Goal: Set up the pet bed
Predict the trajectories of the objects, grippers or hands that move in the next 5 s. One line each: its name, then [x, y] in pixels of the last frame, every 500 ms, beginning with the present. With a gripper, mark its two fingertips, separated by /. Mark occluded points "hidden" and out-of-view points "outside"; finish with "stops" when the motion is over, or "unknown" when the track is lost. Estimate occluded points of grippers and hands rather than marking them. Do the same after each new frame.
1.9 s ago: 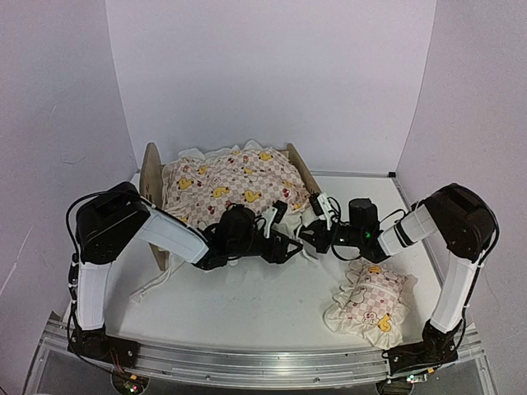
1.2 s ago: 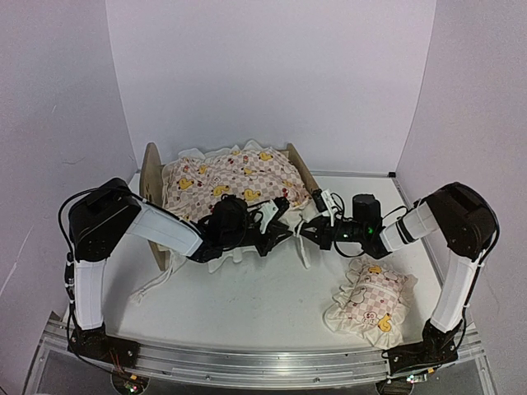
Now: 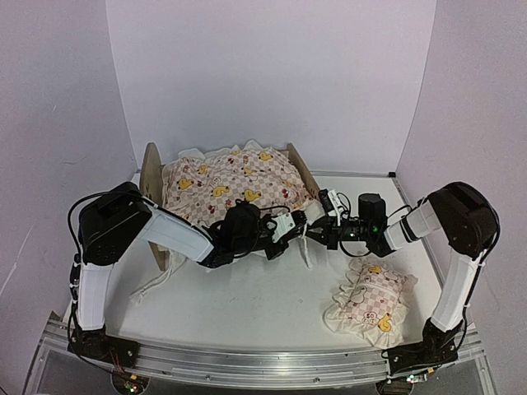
robot's left gripper: [298, 232]/[299, 234] [300, 233]/[302, 237] [302, 231]/[303, 236] [302, 233]/[302, 233] [298, 231]/[298, 232] [298, 225]/[299, 226] [298, 221]/[299, 221] [288, 204]/[288, 204] [275, 196]/[276, 196] [272, 185]/[273, 185] [281, 215]/[300, 233]
robot's right gripper: [301, 230]/[301, 230] [302, 231]/[303, 230] [303, 231]/[303, 231] [303, 229]/[304, 228] [315, 222]/[323, 221] [299, 248]/[310, 246] [331, 241]/[332, 241] [328, 235]/[328, 235] [323, 240]/[323, 241] [325, 241]/[325, 241] [335, 234]/[355, 238]

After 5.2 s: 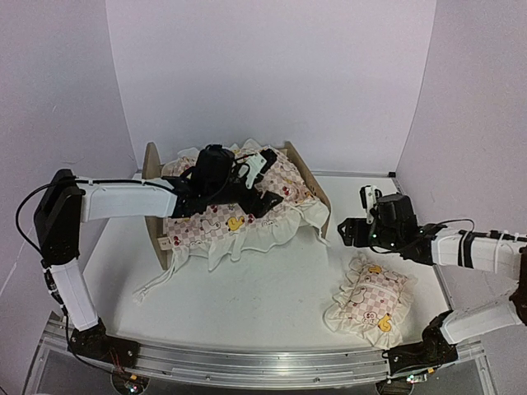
large duck-print ruffled cushion: [237, 201] [237, 201] [237, 200] [237, 201] [237, 202] [237, 202] [239, 201] [240, 201] [242, 201] [258, 199] [259, 199]
wooden pet bed frame: [232, 205] [232, 205] [232, 205] [232, 205] [232, 205] [232, 205] [234, 205] [234, 205] [237, 204] [251, 203] [251, 203]
robot's left gripper: [264, 181]/[283, 201] [279, 199]/[283, 214] [283, 210]/[284, 212] [290, 229]/[292, 234] [259, 237]/[267, 257] [171, 186]/[196, 194] [135, 193]/[165, 193] [133, 196]/[165, 195] [151, 211]/[177, 208] [171, 214]/[190, 209] [147, 215]/[167, 211]
robot's right gripper: [339, 227]/[361, 227] [349, 212]/[371, 208] [350, 213]/[369, 208] [343, 213]/[371, 208] [305, 206]/[329, 202] [318, 214]/[332, 208] [330, 219]/[331, 218] [335, 223]/[355, 213] [232, 228]/[255, 220] [208, 260]/[224, 257] [209, 268]/[217, 268]

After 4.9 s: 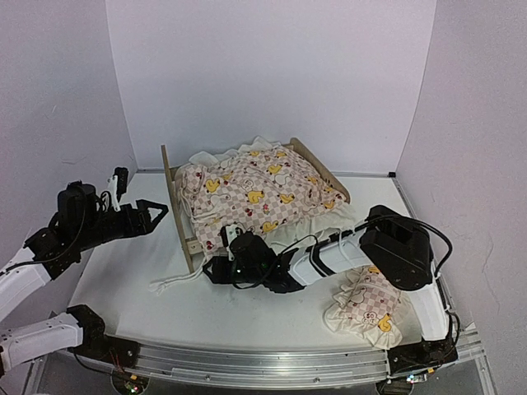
robot's left gripper: [147, 213]/[167, 208] [162, 212]/[175, 210] [210, 244]/[215, 246] [211, 262]/[215, 264] [215, 268]/[218, 271] [220, 264]/[224, 268] [217, 248]/[218, 249] [200, 197]/[200, 197] [190, 196]/[190, 196] [189, 196]/[189, 197] [183, 199]/[196, 209]
robot's right gripper: [205, 268]/[218, 268] [222, 254]/[223, 254] [230, 238]/[230, 238] [227, 249]/[227, 249] [227, 247]/[227, 247] [227, 247]/[228, 247] [228, 246]/[228, 246] [228, 239]/[228, 238] [223, 228]/[224, 228] [219, 229]/[219, 229] [212, 222]/[212, 222]

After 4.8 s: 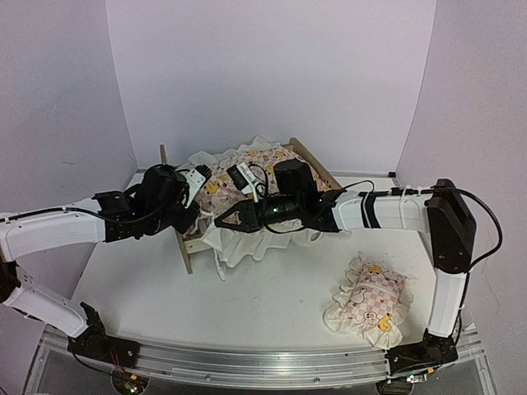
robot's left gripper: [185, 198]/[195, 206] [177, 196]/[200, 214] [135, 194]/[156, 191] [141, 223]/[155, 215] [145, 213]/[161, 206] [158, 216]/[179, 212] [163, 207]/[176, 205] stops
robot's right gripper: [216, 224]/[216, 224] [203, 223]/[203, 223] [198, 213]/[199, 213] [192, 230]/[193, 230] [187, 234]/[189, 233] [205, 246]/[221, 241] [201, 268]/[216, 260] [194, 258]/[208, 252] [199, 246]/[212, 242] [195, 262]/[211, 257] [198, 237]/[198, 236]

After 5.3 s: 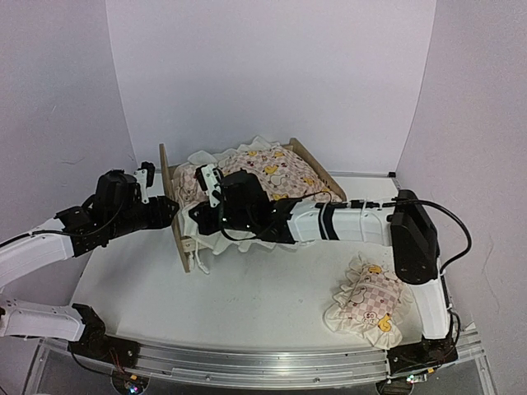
robot's left gripper: [163, 208]/[177, 207] [165, 210]/[178, 209] [164, 211]/[179, 209] [164, 213]/[180, 211] [163, 212]/[178, 210] [161, 212]/[176, 210] [147, 185]/[164, 186] [162, 193]/[176, 193] [164, 198]/[177, 199] [162, 198]/[176, 199] [160, 203]/[175, 203]
robot's right gripper: [191, 215]/[192, 214] [189, 230]/[199, 227] [200, 234]/[227, 228] [208, 281]/[230, 274] [200, 265]/[212, 261] [203, 245]/[204, 245] [189, 220]/[190, 219] [187, 231]/[196, 230] [184, 225]/[201, 225] [199, 226]/[218, 227] [188, 279]/[199, 274]

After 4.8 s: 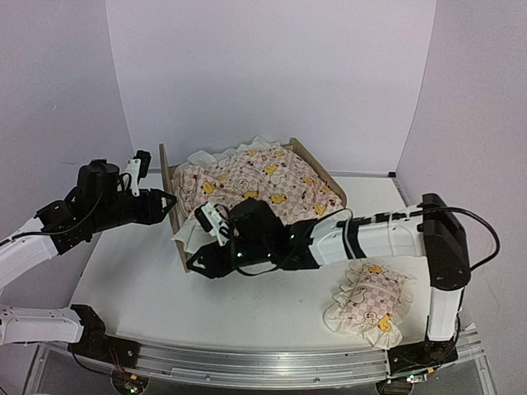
robot's left gripper: [160, 199]/[175, 200] [158, 207]/[173, 208] [156, 206]/[170, 206] [155, 208]/[169, 209] [155, 207]/[169, 208] [155, 208]/[169, 208] [166, 261]/[172, 258] [186, 282]/[192, 275] [195, 274]/[195, 273] [190, 273]/[191, 273] [187, 272]/[188, 272]
robot's right gripper: [190, 264]/[201, 259] [188, 284]/[203, 269] [188, 287]/[196, 269] [185, 279]/[196, 261] [184, 277]/[189, 267] [198, 279]/[198, 278] [196, 287]/[196, 287] [192, 286]/[192, 286] [192, 288]/[199, 280] [199, 269]/[208, 262] [205, 273]/[218, 265]

